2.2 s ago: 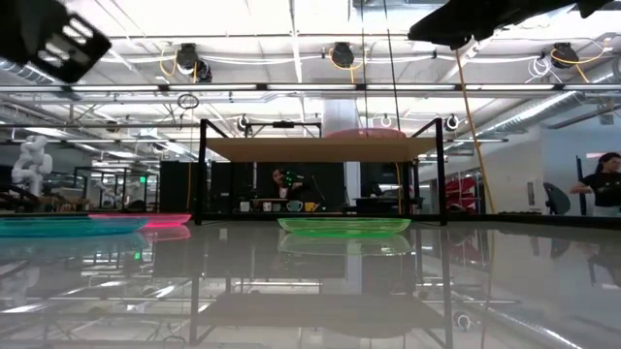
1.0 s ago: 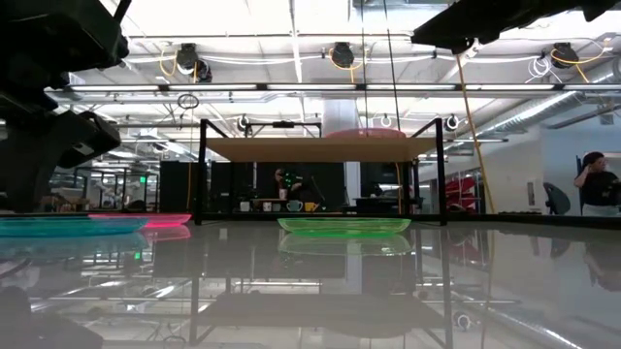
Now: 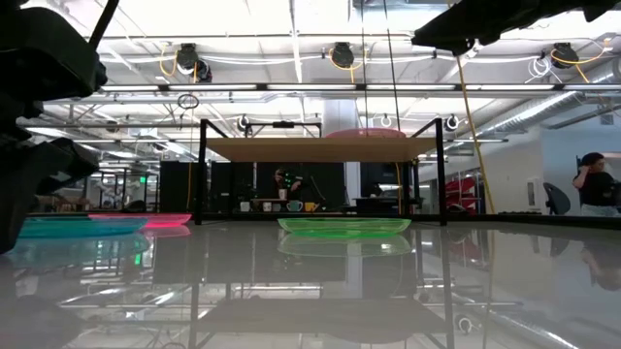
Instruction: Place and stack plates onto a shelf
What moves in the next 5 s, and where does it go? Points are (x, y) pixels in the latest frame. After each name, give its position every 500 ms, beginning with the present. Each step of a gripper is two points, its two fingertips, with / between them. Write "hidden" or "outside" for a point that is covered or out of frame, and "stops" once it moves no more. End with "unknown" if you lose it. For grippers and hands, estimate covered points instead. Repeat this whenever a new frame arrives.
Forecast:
orange translucent plate: hidden hidden hidden hidden hidden hidden (160, 117) (325, 85) (355, 92) (363, 122) (365, 134)
robot's left gripper: outside outside outside outside outside outside (228, 86)/(228, 86) (299, 68)/(299, 68) (336, 89)/(336, 89) (333, 112)/(338, 109) (325, 50)/(330, 41)

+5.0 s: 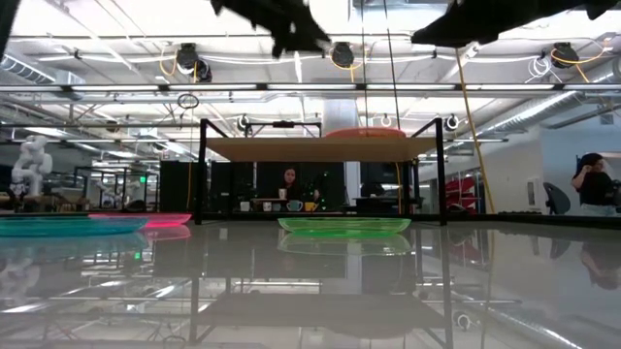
green translucent plate: hidden hidden hidden hidden hidden hidden hidden hidden (466, 83) (361, 77) (294, 86)
robot's left gripper: (325, 50)/(330, 41) outside outside (244, 0)/outside (245, 9)/outside (245, 13)/outside (245, 16)/outside outside outside (218, 20)/(217, 8) (211, 23)/(211, 13)
robot's right gripper: (416, 37)/(412, 40) (419, 46)/(415, 50) (491, 98)/(477, 109) outside outside outside outside (584, 134)/(584, 134) (426, 76)/(426, 76) (354, 44)/(354, 44) (312, 82)/(312, 82)

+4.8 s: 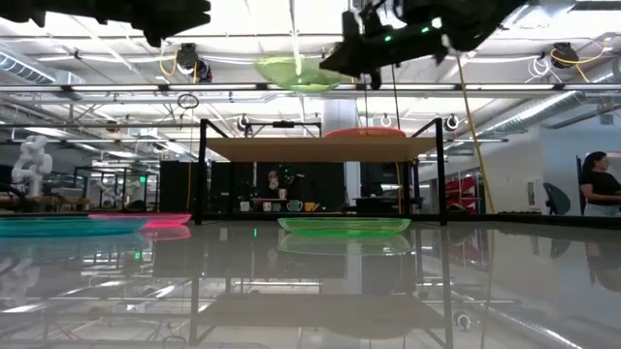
green translucent plate: (298, 74) (288, 103) (279, 127) (277, 131) stops
pink translucent plate: (140, 220) (140, 220) (140, 220) (140, 220) (140, 220) (140, 220) (140, 220) (140, 219) (136, 213) (128, 136) (229, 84)
robot's left gripper: (211, 18)/(210, 7) (211, 43)/(213, 35) (211, 51)/(213, 42) (211, 51)/(213, 42) (206, 83)/(209, 76) (188, 149)/(190, 152) (164, 206)/(164, 216) (151, 221)/(151, 230) (143, 219)/(143, 219) (140, 139)/(140, 139) (236, 76)/(236, 76)
robot's right gripper: (322, 65)/(322, 65) (305, 112)/(305, 112) (301, 124)/(301, 124) (301, 124)/(303, 125) (299, 74)/(301, 79) (336, 8)/(335, 13) (389, 23)/(387, 27) (392, 19)/(390, 23) (392, 23)/(390, 28) (392, 29)/(390, 33) (391, 28)/(389, 32)

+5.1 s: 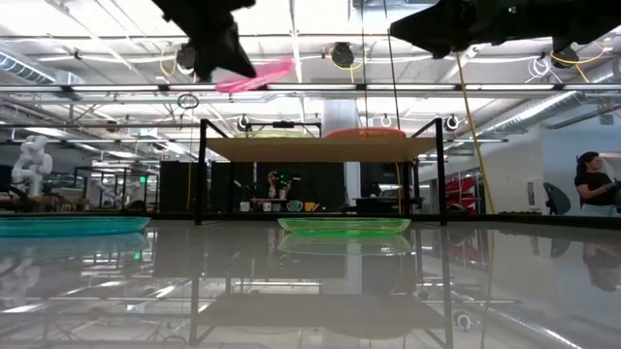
pink translucent plate: (255, 76) (268, 122) (270, 128) (271, 129) (271, 130) stops
green translucent plate: (343, 226) (343, 226) (343, 226) (343, 226) (343, 226) (343, 226) (343, 226) (343, 226) (343, 226) (343, 226) (321, 155)
robot's left gripper: (254, 75)/(254, 75) (268, 117)/(268, 119) (264, 99)/(266, 108) (256, 59)/(261, 63) (266, 116)/(267, 120) (265, 125)/(267, 127) (272, 79)/(275, 80) (253, 65)/(257, 65) (201, 35)/(204, 29) stops
robot's right gripper: (391, 28)/(389, 33) (391, 30)/(390, 34) (392, 35)/(390, 39) (392, 37)/(390, 41) (392, 37)/(390, 41) (392, 37)/(390, 41) (399, 52)/(396, 55) (388, 72)/(383, 73) (400, 190)/(390, 188) (386, 240)/(379, 233) (373, 215)/(373, 215)

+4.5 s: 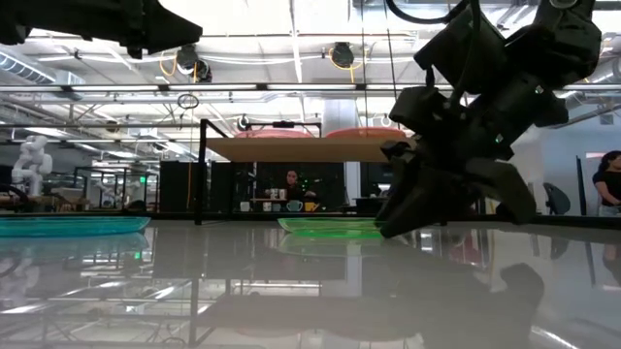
green translucent plate: (343, 226) (321, 155) (301, 95) (290, 91) (277, 133) stops
teal translucent plate: (68, 226) (68, 226) (68, 226) (68, 226) (68, 226) (68, 226) (68, 226) (68, 226) (71, 221) (74, 216) (107, 173)
robot's left gripper: (200, 36)/(203, 30) (200, 36)/(203, 30) (199, 25)/(202, 18) (199, 25)/(202, 17) (199, 27)/(203, 20) (199, 30)/(203, 23) (206, 62)/(208, 57) (179, 157)/(176, 158) (100, 207)/(92, 213) (76, 232)/(69, 240) (79, 192)/(79, 193)
robot's right gripper: (386, 240)/(379, 233) (373, 215)/(373, 215) (308, 54)/(308, 54) (280, 76)/(280, 76) (272, 128)/(273, 128) (265, 104)/(268, 101) (306, 14)/(303, 18) (385, 11)/(379, 14) (402, 3)/(398, 7) stops

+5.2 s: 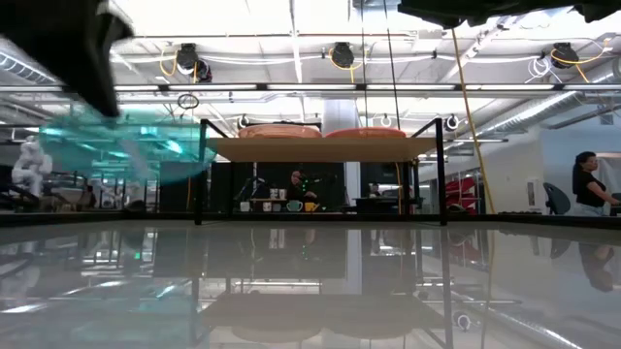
teal translucent plate: (127, 146) (200, 134) (273, 121) (279, 129) stops
robot's left gripper: (113, 123)/(113, 123) (233, 49)/(233, 49) (274, 112)/(274, 112) (283, 110)/(283, 112) (288, 46)/(291, 46) (227, 11)/(227, 7) (175, 39)/(174, 35) (170, 60)/(169, 57) (170, 88)/(170, 85) (170, 92)/(170, 91) (166, 86)/(166, 86)
robot's right gripper: (404, 2)/(399, 8) (404, 2)/(399, 8) (405, 7)/(399, 13) (405, 7)/(399, 13) (409, 16)/(402, 21) (455, 11)/(445, 20) (482, 28)/(478, 33) (486, 51)/(486, 51) (480, 79)/(480, 79) (480, 87)/(480, 87) (480, 91)/(480, 91)

